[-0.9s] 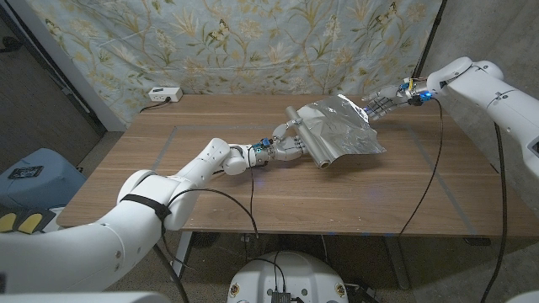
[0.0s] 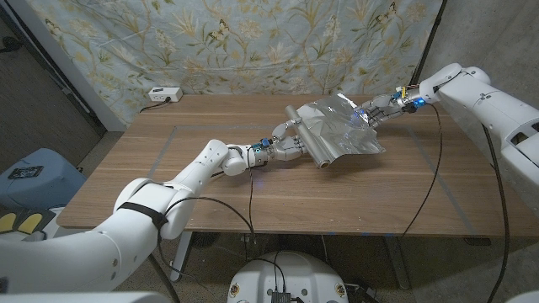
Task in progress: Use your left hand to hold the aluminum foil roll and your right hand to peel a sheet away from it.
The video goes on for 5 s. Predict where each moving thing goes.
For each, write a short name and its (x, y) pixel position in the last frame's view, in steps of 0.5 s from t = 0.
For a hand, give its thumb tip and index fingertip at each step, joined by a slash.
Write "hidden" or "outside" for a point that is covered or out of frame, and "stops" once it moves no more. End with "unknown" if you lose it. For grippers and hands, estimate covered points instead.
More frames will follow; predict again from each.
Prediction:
aluminum foil roll: (307, 137) (308, 138) (309, 138) (309, 139) (310, 140) (310, 139) (308, 139) (301, 137) (294, 136) (287, 136) (281, 135)
left robot hand: (301, 120)/(309, 137) (301, 121)/(310, 138) (301, 122)/(310, 139) (302, 123)/(311, 140) (302, 123)/(312, 140) (303, 123)/(312, 140) (301, 123)/(310, 139) (295, 121)/(302, 138) (289, 122)/(296, 139) (282, 123)/(289, 140) (276, 123)/(284, 140)
right robot hand: (359, 108)/(355, 117) (358, 113)/(356, 117) (357, 117)/(357, 118) (356, 122)/(357, 118) (359, 121)/(360, 117) (365, 119)/(364, 115) stops

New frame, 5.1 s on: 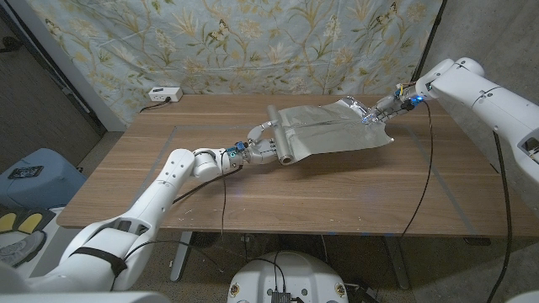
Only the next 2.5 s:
aluminum foil roll: (280, 135) (269, 132) stops
left robot hand: (275, 123)/(283, 141) (270, 120)/(284, 136) (268, 119)/(282, 136) (265, 118)/(279, 135) stops
right robot hand: (365, 120)/(363, 116) (360, 119)/(361, 120) (356, 118)/(358, 120) (351, 118)/(354, 119) (348, 115)/(351, 118) (348, 107)/(349, 117)

